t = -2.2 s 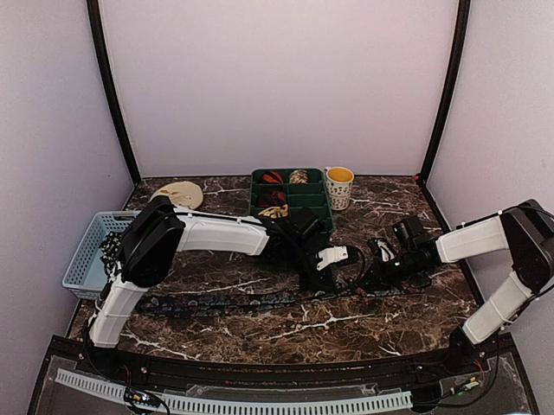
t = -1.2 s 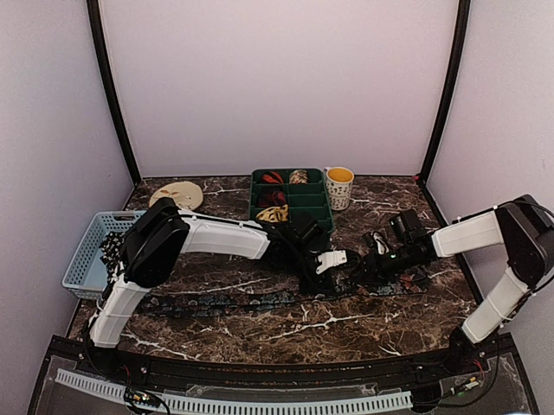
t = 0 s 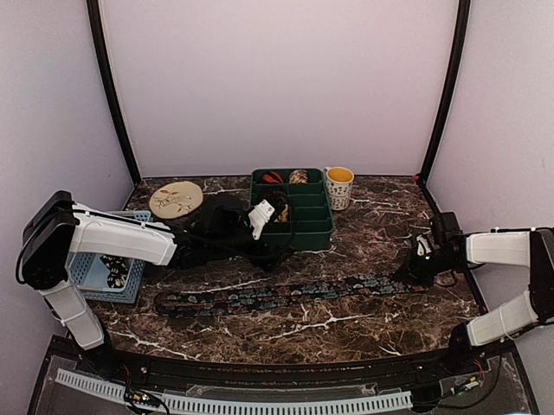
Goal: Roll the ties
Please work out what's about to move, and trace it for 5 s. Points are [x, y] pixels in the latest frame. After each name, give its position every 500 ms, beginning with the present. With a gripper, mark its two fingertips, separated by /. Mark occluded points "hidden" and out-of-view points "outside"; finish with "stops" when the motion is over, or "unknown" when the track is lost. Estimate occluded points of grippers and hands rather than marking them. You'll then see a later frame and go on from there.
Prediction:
dark floral tie: [277, 296] [278, 296] [279, 296] [287, 293] [302, 286] [311, 282] [314, 281] [316, 280] [324, 278] [345, 273] [355, 271]
left gripper: [279, 258]/[268, 270] [275, 275]/[263, 286] [271, 292]/[259, 302] [280, 295]/[267, 304] [294, 289]/[283, 297] [292, 286]/[282, 294] [278, 289]/[267, 298] [263, 292]/[252, 301] [266, 289]/[254, 297] [289, 284]/[279, 292] [262, 288]/[250, 297]
right gripper: [391, 278]/[400, 283] [371, 277]/[381, 283] [351, 276]/[361, 284] [351, 275]/[361, 282] [369, 267]/[378, 274] [377, 261]/[386, 269] [374, 259]/[383, 267] [371, 257]/[381, 265] [373, 255]/[383, 264] [384, 249]/[394, 259] [378, 249]/[388, 258]

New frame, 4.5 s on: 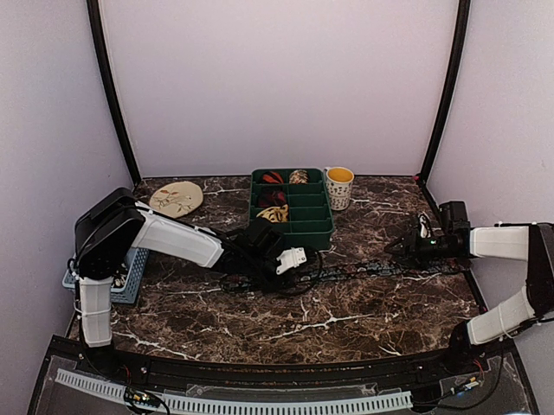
dark floral tie: [346, 272] [356, 271] [358, 270] [358, 268] [358, 268] [358, 268] [358, 268] [358, 271] [358, 277] stops
left gripper: [291, 284]/[280, 291] [260, 288]/[247, 297] [253, 287]/[241, 295] [251, 274]/[235, 284] [255, 230]/[233, 254] [254, 245]/[237, 263] [254, 254]/[239, 269] [251, 257]/[237, 271] [247, 265]/[235, 278] [256, 270]/[245, 282] [274, 272]/[265, 281]
right gripper: [384, 249]/[395, 259] [377, 249]/[387, 258] [372, 251]/[382, 260] [373, 241]/[383, 251] [365, 216]/[376, 229] [354, 229]/[366, 241] [346, 242]/[359, 252] [347, 252]/[359, 263] [351, 259]/[363, 270] [343, 260]/[354, 269] [326, 258]/[334, 263]

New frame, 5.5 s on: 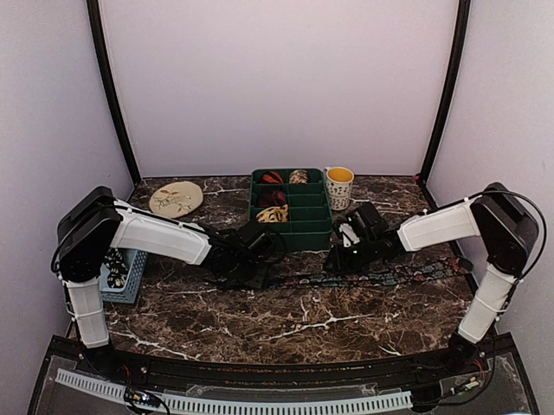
dark floral tie: [360, 280] [360, 284] [360, 284] [360, 285] [360, 286] [360, 286] [360, 286] [360, 286] [362, 286] [368, 285] [370, 285]
left gripper: [269, 279]/[260, 288] [261, 283]/[251, 292] [248, 278]/[235, 287] [244, 278]/[233, 287] [231, 279]/[222, 288] [224, 282]/[216, 290] [226, 282]/[218, 290] [228, 283]/[220, 290] [229, 277]/[226, 282] [250, 277]/[245, 282] [257, 271]/[252, 278]
right gripper: [324, 267]/[333, 273] [338, 266]/[347, 273] [371, 249]/[381, 255] [395, 253]/[406, 258] [389, 239]/[400, 247] [354, 240]/[365, 249] [307, 261]/[317, 268] [260, 282]/[268, 287] [258, 284]/[267, 289] [257, 285]/[266, 289] [272, 270]/[282, 275]

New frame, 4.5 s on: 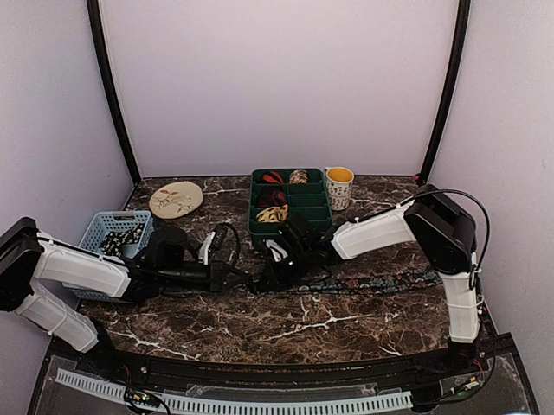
left gripper: [251, 277]/[247, 282] [257, 271]/[252, 278] [278, 277]/[272, 283] [283, 278]/[276, 284] [282, 277]/[274, 284] [275, 267]/[259, 279] [274, 280]/[258, 294] [288, 281]/[283, 297] [283, 284]/[276, 299] [270, 284]/[265, 300] [279, 281]/[277, 296]
right gripper: [257, 285]/[266, 289] [273, 269]/[283, 274] [288, 273]/[297, 278] [288, 276]/[297, 281] [286, 279]/[296, 284] [293, 280]/[302, 285] [289, 280]/[297, 285] [284, 278]/[292, 284] [283, 282]/[292, 287] stops

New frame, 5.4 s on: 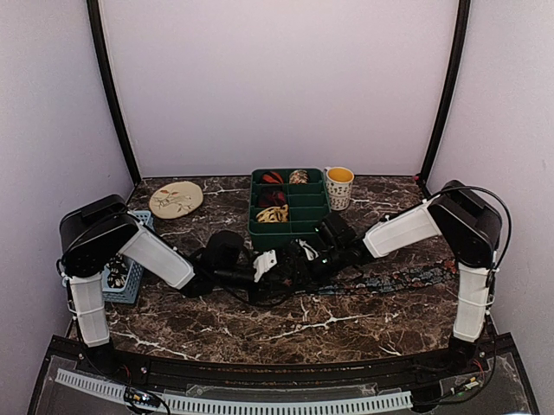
left gripper: [293, 279]/[290, 293] [291, 282]/[287, 297] [291, 282]/[287, 297] [291, 282]/[287, 297] [287, 285]/[282, 301] [284, 283]/[279, 301] [294, 281]/[290, 297] [291, 283]/[287, 297] [274, 283]/[273, 301] [282, 281]/[281, 296] [298, 282]/[295, 294]

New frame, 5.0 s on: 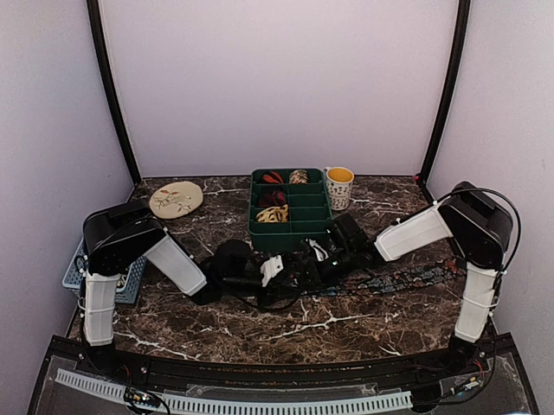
left gripper: [298, 282]/[295, 294] [299, 283]/[296, 295] [299, 284]/[296, 295] [299, 284]/[296, 295] [294, 282]/[293, 296] [285, 278]/[288, 297] [281, 279]/[285, 306] [296, 281]/[297, 299] [299, 284]/[298, 297] stops
right gripper: [295, 284]/[304, 290] [298, 280]/[306, 287] [298, 280]/[307, 287] [295, 278]/[304, 285] [296, 280]/[303, 286] [298, 283]/[305, 288] [299, 286]/[307, 291] [306, 286]/[314, 291] [306, 285]/[315, 291] [300, 284]/[309, 290] [300, 286]/[309, 292]

